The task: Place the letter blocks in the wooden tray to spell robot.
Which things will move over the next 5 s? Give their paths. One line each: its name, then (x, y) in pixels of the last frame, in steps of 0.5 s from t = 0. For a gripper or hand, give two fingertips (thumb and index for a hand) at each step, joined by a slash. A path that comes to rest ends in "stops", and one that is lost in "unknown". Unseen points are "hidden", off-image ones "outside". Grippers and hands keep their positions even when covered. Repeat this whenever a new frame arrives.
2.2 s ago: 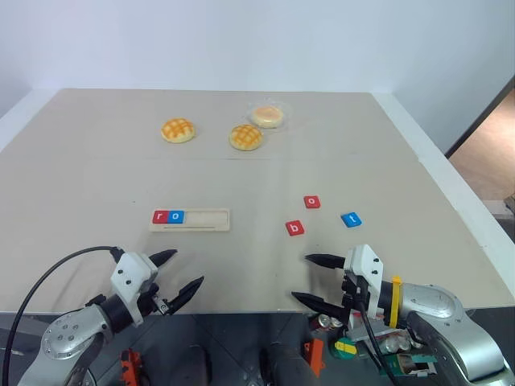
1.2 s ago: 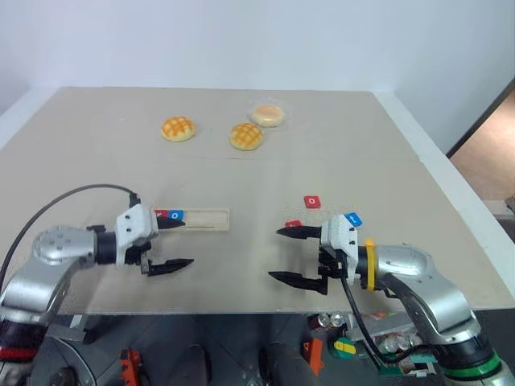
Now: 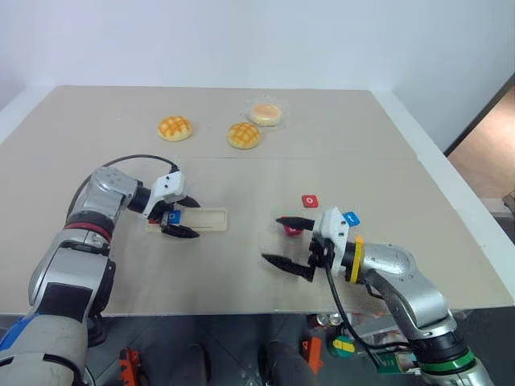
wooden tray: (187, 220) (185, 220) (184, 221) (198, 227) (221, 237) (234, 240) stops
red letter r block: (157, 216) (156, 217) (154, 218) (168, 224) (192, 235) (202, 237) hidden (203, 236) stops
blue letter o block: (173, 216) (172, 217) (171, 218) (185, 224) (208, 234) (218, 237) stops
left gripper: (200, 207)/(200, 236) (198, 207)/(198, 235) (197, 208)/(196, 234) (210, 213)/(211, 240) (232, 222)/(236, 250) (243, 226)/(246, 255) (244, 225)/(248, 256) (241, 225)/(245, 263) (231, 229)/(243, 268) (223, 228)/(243, 264) (224, 228)/(244, 264)
right gripper: (275, 220)/(261, 255) (277, 202)/(260, 236) (275, 207)/(259, 242) (273, 208)/(257, 243) (272, 206)/(257, 240) (272, 209)/(258, 244) (275, 212)/(261, 247) (286, 207)/(278, 242) (288, 207)/(285, 240) (288, 212)/(285, 243) (286, 213)/(284, 244)
hand on the left: outside outside outside outside outside outside outside outside (6, 220)/(4, 240) (5, 230)/(3, 251) outside

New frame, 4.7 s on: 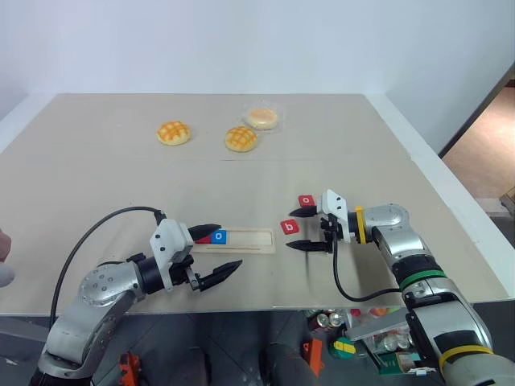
red letter b block: (290, 227) (290, 227) (290, 227) (290, 227) (290, 228) (290, 230) (282, 232) (266, 234) (250, 237) (240, 238) (234, 238)
left gripper: (222, 226)/(243, 261) (225, 230)/(245, 266) (225, 234)/(245, 270) (223, 237)/(244, 274) (221, 238)/(242, 275) (219, 240)/(241, 275) (215, 239)/(238, 272) (206, 236)/(230, 266) (197, 234)/(222, 259) stops
right gripper: (289, 214)/(286, 244) (283, 213)/(282, 244) (286, 216)/(284, 248) (283, 216)/(282, 247) (284, 218)/(283, 249) (287, 221)/(285, 253) (281, 224)/(278, 252) (265, 226)/(262, 250) (249, 229)/(246, 248) (238, 230)/(236, 246) (233, 230)/(230, 246)
hand on the left: (4, 236)/(2, 258) outside outside (4, 219)/(2, 236) (4, 229)/(4, 249) (4, 242)/(5, 267) (4, 248)/(6, 275) outside outside outside outside

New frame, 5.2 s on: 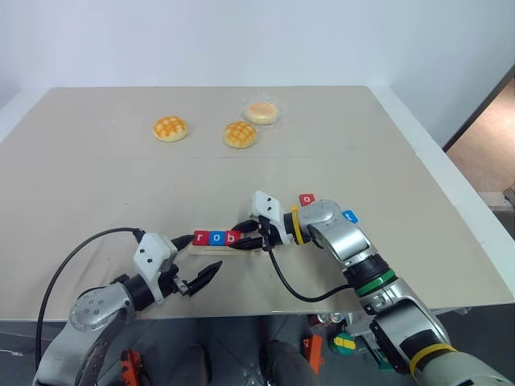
red letter o block: (307, 200) (305, 200) (304, 199) (303, 199) (303, 199) (303, 199) (302, 206) (299, 225) (297, 231) stops
left gripper: (195, 236)/(223, 261) (203, 235)/(229, 263) (213, 234)/(236, 267) (215, 239)/(238, 271) (215, 230)/(239, 259) (216, 228)/(240, 258) (215, 233)/(238, 263) (214, 237)/(237, 269) (215, 238)/(238, 270) (220, 238)/(242, 271) (220, 239)/(242, 272)
right gripper: (231, 230)/(229, 246) (259, 212)/(253, 230) (294, 189)/(284, 211) (309, 170)/(292, 184) (313, 179)/(296, 183) (307, 191)/(288, 198) (306, 199)/(292, 206) (303, 216)/(288, 225) (300, 215)/(281, 229) (296, 197)/(279, 222) (286, 219)/(283, 250)

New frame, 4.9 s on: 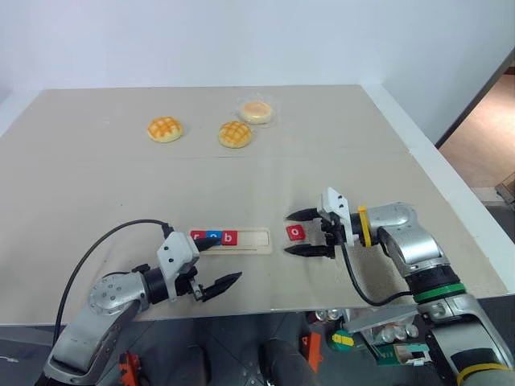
red letter o block: (295, 233) (295, 233) (296, 234) (296, 236) (297, 236) (291, 227) (284, 217) (260, 220) (244, 233) (244, 236) (246, 237)
left gripper: (220, 239)/(242, 273) (220, 237)/(242, 271) (221, 238)/(243, 272) (221, 238)/(243, 272) (222, 238)/(244, 273) (220, 237)/(242, 270) (218, 235)/(241, 268) (212, 230)/(238, 258) (208, 228)/(234, 253) (208, 230)/(234, 255) (212, 232)/(237, 260)
right gripper: (286, 218)/(283, 249) (286, 221)/(283, 253) (288, 223)/(284, 254) (290, 225)/(285, 255) (292, 226)/(285, 256) (288, 217)/(281, 241) (283, 208)/(278, 226) (260, 212)/(255, 229) (243, 225)/(239, 242) (242, 225)/(238, 248) (278, 200)/(264, 225)

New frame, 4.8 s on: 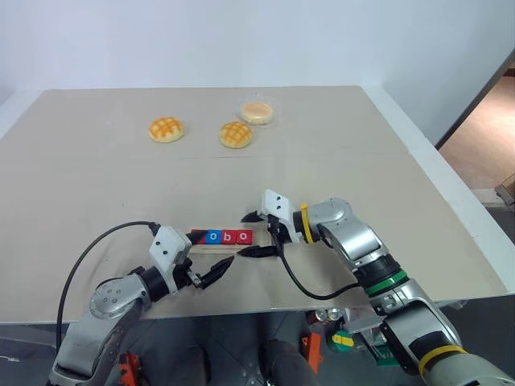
blue letter t block: hidden (350, 218) (343, 220) (337, 223) (312, 229) (300, 234) (294, 239) stops
left gripper: (208, 231)/(234, 256) (218, 234)/(241, 267) (219, 235)/(243, 268) (220, 236)/(244, 269) (220, 237)/(244, 270) (220, 237)/(244, 270) (223, 236)/(245, 269) (224, 240)/(245, 273) (222, 238)/(243, 271) stops
right gripper: (241, 221)/(237, 253) (333, 168)/(306, 183) (335, 189)/(313, 199) (336, 210)/(320, 216) (312, 220)/(297, 226) (303, 220)/(282, 228) (317, 179)/(289, 197) (282, 214)/(282, 247) (283, 221)/(285, 254) (285, 229)/(287, 262) (288, 233)/(290, 265)

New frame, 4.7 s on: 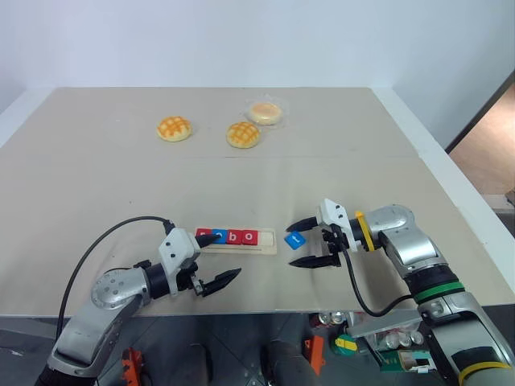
blue letter t block: (295, 240) (295, 244) (295, 249) (292, 251) (291, 250) (280, 239) (264, 228) (267, 238) stops
left gripper: (220, 236)/(241, 269) (220, 237)/(241, 270) (220, 238)/(241, 272) (220, 238)/(241, 272) (225, 242)/(243, 278) (230, 247)/(244, 287) (226, 247)/(241, 286) (224, 247)/(241, 285) (223, 248)/(241, 285) (222, 247)/(240, 284) (220, 245)/(239, 282)
right gripper: (286, 230)/(289, 263) (289, 235)/(290, 266) (292, 239)/(291, 269) (293, 243)/(288, 266) (293, 242)/(286, 258) (282, 231)/(275, 247) (266, 221)/(262, 237) (268, 230)/(264, 247) (265, 228)/(262, 248) (265, 225)/(263, 247) (267, 224)/(267, 235)

